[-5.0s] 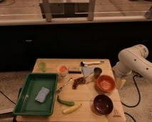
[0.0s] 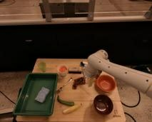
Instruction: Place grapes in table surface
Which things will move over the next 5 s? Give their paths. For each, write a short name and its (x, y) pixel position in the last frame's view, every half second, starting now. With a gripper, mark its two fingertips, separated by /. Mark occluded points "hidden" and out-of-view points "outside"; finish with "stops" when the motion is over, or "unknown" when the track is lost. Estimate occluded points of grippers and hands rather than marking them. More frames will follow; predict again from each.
robot's right gripper: (88, 87)/(81, 73) (86, 86)/(80, 72) (85, 86)/(79, 73) (85, 86)/(78, 73) (85, 87)/(78, 74) (85, 87)/(78, 74) (85, 87)/(78, 75) (85, 88)/(78, 75) (85, 88)/(78, 76) (85, 89)/(79, 76) (84, 87)/(80, 79)

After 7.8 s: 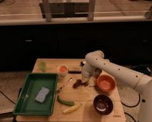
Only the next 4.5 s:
bunch of dark red grapes: (80, 84) (80, 84) (79, 83) (79, 83) (78, 83) (78, 84) (78, 83) (78, 80) stops
robot's right gripper: (83, 86)/(80, 80) (85, 89)/(78, 76) (85, 89)/(77, 77) (84, 89)/(77, 78) (82, 89)/(77, 81) (80, 85)/(79, 84) (80, 83)/(80, 82) (80, 80)/(80, 79) (79, 78)/(79, 77) (80, 80)/(79, 79)

